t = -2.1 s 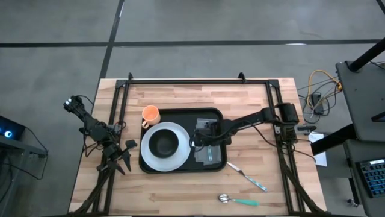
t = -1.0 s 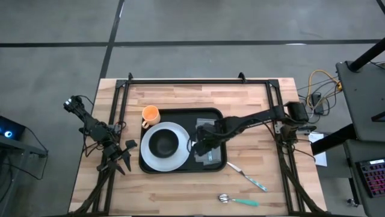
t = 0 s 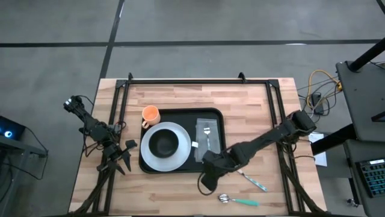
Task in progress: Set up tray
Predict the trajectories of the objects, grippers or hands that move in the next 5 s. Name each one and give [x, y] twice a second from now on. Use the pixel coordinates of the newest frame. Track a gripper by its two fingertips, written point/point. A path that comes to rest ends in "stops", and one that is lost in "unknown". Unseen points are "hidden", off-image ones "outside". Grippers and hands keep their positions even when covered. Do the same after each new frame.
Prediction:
robot's right gripper: [208, 175]/[210, 174] [219, 185]/[220, 182] [227, 193]/[227, 190] [239, 200]/[239, 198] [240, 201]/[240, 198] [239, 200]/[239, 198] [241, 201]/[241, 198] [242, 201]/[242, 198] stops

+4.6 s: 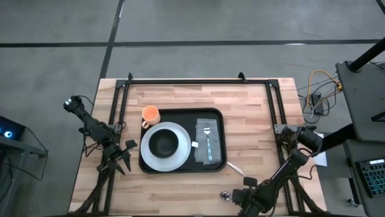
spoon with green handle: [240, 200] [241, 199] [237, 199] [230, 194] [220, 186] [216, 176] [211, 168] [206, 156] [202, 144] [202, 140] [202, 140]
robot's right gripper: [243, 203]/[243, 200] [244, 201]/[244, 199] [240, 202]/[240, 201] [233, 196]/[233, 195] [223, 186]/[224, 185] [216, 177]/[217, 176] [213, 170]/[214, 169] [207, 160]/[208, 160] [204, 145]/[205, 145] [201, 142]/[202, 142] [200, 143]/[201, 143]

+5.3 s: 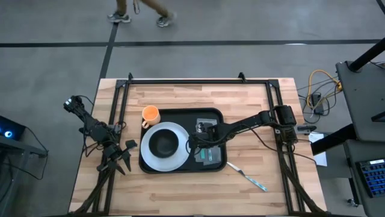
robot's right gripper: [201, 143]/[202, 143] [201, 145]/[202, 145] [200, 145]/[204, 145] [199, 145]/[202, 145] [199, 147]/[203, 146] [199, 150]/[201, 149] [213, 154]/[215, 152] [220, 167]/[221, 165] [234, 176]/[235, 173] [241, 178]/[243, 173] [247, 181]/[250, 176]

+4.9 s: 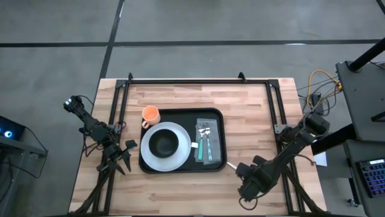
knife with blue patterned handle: [247, 177] [247, 177] [247, 177] [248, 178] [257, 171] [254, 170] [247, 166] [231, 159] [217, 148] [215, 144] [214, 140]
robot's right gripper: [247, 179]/[249, 174] [249, 180]/[251, 175] [250, 182]/[252, 179] [253, 182]/[254, 182] [260, 175]/[260, 175] [257, 175]/[258, 175] [248, 172]/[248, 172] [232, 163]/[232, 163] [217, 152]/[217, 152] [214, 146]/[214, 146] [214, 143]/[214, 143]

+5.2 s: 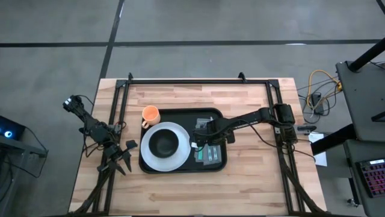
robot's right gripper: [213, 143]/[214, 143] [212, 143]/[215, 142] [208, 143]/[211, 142] [195, 131]/[198, 130] [184, 130]/[186, 128] [192, 136]/[193, 133] [202, 141]/[203, 138] [216, 142]/[217, 139] [232, 146]/[231, 143] [245, 149]/[244, 146] [253, 143]/[252, 140]

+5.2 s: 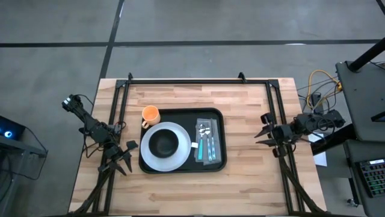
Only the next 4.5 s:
robot's right gripper: [256, 142]/[254, 138] [253, 144]/[252, 141] [251, 147]/[250, 144] [256, 156]/[255, 154] [252, 152]/[251, 150] [249, 152]/[248, 149] stops

